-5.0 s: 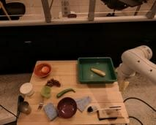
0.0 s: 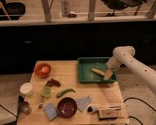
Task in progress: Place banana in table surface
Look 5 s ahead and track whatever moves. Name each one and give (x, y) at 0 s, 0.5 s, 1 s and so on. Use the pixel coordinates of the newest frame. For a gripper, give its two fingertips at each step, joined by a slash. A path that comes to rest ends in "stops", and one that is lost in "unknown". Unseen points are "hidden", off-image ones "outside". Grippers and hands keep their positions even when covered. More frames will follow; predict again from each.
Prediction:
robot's right gripper: (106, 79)/(107, 66) (105, 79)/(107, 67) (104, 79)/(106, 67) (102, 80)/(105, 68) (101, 80)/(104, 68) (100, 80)/(104, 69) (100, 80)/(104, 69) (100, 80)/(104, 69) (101, 80)/(104, 69) (101, 83)/(103, 71) (102, 85)/(103, 72)

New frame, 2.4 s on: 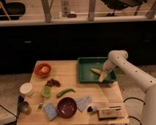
robot's right gripper: (100, 80)/(104, 69) (100, 80)/(104, 69) (100, 80)/(104, 69) (100, 80)/(104, 69) (101, 82)/(103, 70) (102, 85)/(103, 72) (103, 84)/(104, 71) (102, 80)/(104, 67) (100, 76)/(103, 64) (98, 75)/(101, 63) (98, 75)/(102, 64)

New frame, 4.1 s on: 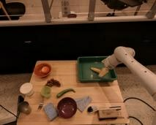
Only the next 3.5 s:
yellow banana: (98, 71) (98, 70) (99, 70) (99, 69) (100, 68) (100, 68) (101, 67) (101, 66)
robot's right gripper: (100, 76)/(103, 63) (98, 75)/(101, 64) (98, 75)/(102, 65) (98, 75)/(102, 66) (99, 75)/(102, 67) (100, 73)/(101, 70) (102, 70)/(102, 69) (103, 68)/(104, 67)

